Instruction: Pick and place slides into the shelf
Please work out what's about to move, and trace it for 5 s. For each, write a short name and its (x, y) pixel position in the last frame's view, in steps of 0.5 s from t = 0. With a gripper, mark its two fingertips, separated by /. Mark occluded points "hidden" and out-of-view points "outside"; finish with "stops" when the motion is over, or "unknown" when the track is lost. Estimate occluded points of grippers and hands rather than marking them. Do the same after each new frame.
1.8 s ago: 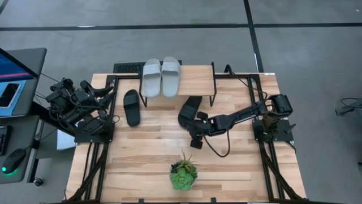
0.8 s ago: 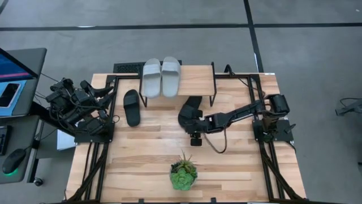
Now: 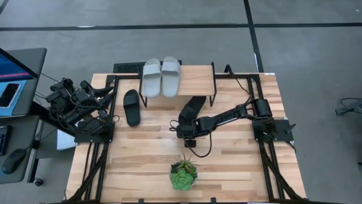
black slide sandal: (192, 111) (193, 111) (197, 115) (206, 127) (225, 140) (229, 126) (219, 95) (205, 71) (191, 68) (188, 72) (188, 74)
robot's right gripper: (185, 131)/(185, 126) (186, 130)/(186, 130) (191, 135)/(191, 135) (199, 146)/(199, 146) (216, 158)/(216, 158) (225, 143)/(225, 143) (213, 113)/(213, 113) (207, 90)/(207, 90) (196, 85)/(196, 85) (193, 87)/(193, 87) (193, 89)/(193, 89)

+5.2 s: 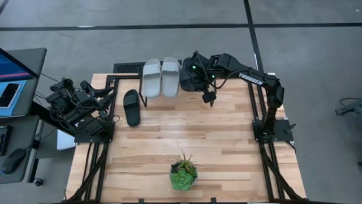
black slide sandal: (189, 75) (187, 79) (186, 82) stops
robot's left gripper: (115, 88)/(117, 92) (115, 88)/(118, 92) (115, 88)/(118, 92) (115, 88)/(118, 92) (115, 88)/(118, 92) (112, 84)/(115, 87) (108, 78)/(110, 81) (111, 82)/(113, 85) (104, 75)/(106, 78) (105, 76)/(106, 78) (104, 70)/(108, 73)
robot's right gripper: (194, 90)/(194, 90) (192, 93)/(192, 93) (190, 97)/(190, 97) (191, 99)/(190, 96) (194, 99)/(192, 95) (188, 89)/(187, 84) (209, 88)/(209, 85) (216, 98)/(215, 95) (219, 103)/(218, 101) (217, 106)/(217, 103) (212, 110)/(211, 107)

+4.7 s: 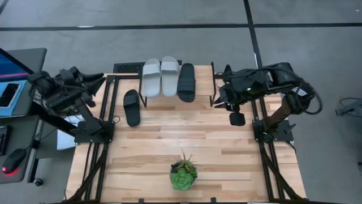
robot's left gripper: (105, 74)/(107, 77) (100, 64)/(105, 66) (98, 63)/(103, 65) (96, 60)/(97, 61) (83, 43)/(83, 43) (82, 40)/(82, 40) (87, 47)/(87, 47) (79, 35)/(79, 35) (125, 88)/(125, 88) (109, 87)/(109, 87) (108, 70)/(108, 70)
robot's right gripper: (215, 107)/(214, 105) (212, 114)/(212, 111) (215, 116)/(215, 113) (216, 114)/(215, 112) (215, 112)/(215, 110) (214, 114)/(214, 111) (211, 118)/(211, 115) (210, 119)/(210, 116) (210, 126)/(210, 124) (212, 133)/(211, 131) (208, 138)/(208, 135)

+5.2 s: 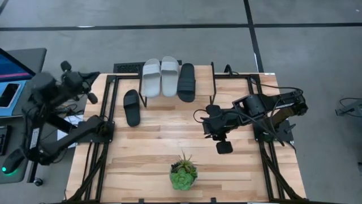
robot's left gripper: (101, 72)/(101, 72) (116, 71)/(116, 71) (120, 71)/(120, 71) (115, 64)/(115, 64) (114, 66)/(114, 66) (112, 74)/(112, 74) (126, 88)/(126, 88) (125, 81)/(125, 81) (123, 75)/(123, 75) (121, 75)/(122, 76) (119, 72)/(122, 76)
robot's right gripper: (206, 138)/(205, 135) (203, 135)/(202, 132) (205, 136)/(204, 133) (204, 136)/(204, 133) (207, 129)/(207, 126) (211, 113)/(211, 110) (216, 106)/(215, 104) stops

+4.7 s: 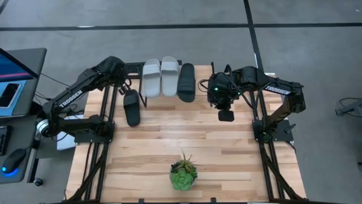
robot's left gripper: (122, 74)/(123, 76) (119, 71)/(123, 77) (124, 79)/(126, 84) (122, 86)/(125, 91) (119, 94)/(122, 99) (121, 98)/(121, 104) (125, 101)/(124, 107) (126, 101)/(127, 106) (128, 102)/(128, 108) (129, 100)/(129, 105) (128, 101)/(128, 103)

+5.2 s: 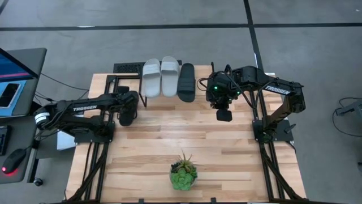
black slide sandal: (129, 108) (122, 108) (121, 97) (116, 77) (109, 52) (121, 51) (132, 50) (143, 49) (154, 52) (160, 54) (168, 54)
robot's left gripper: (127, 102)/(127, 102) (120, 101)/(120, 101) (116, 89)/(116, 89) (106, 74)/(106, 74) (105, 51)/(105, 51) (134, 47)/(134, 47) (141, 48)/(141, 48) (137, 46)/(137, 46) (151, 47)/(151, 47) (156, 49)/(156, 49) (161, 49)/(161, 49)
robot's right gripper: (213, 108)/(213, 106) (213, 108)/(213, 106) (214, 107)/(214, 105) (216, 106)/(215, 104) (221, 84)/(222, 82) (228, 84)/(228, 84) (203, 95)/(203, 95) (196, 81)/(199, 76) (178, 82)/(188, 73) (168, 93)/(177, 84) (170, 93)/(179, 84)

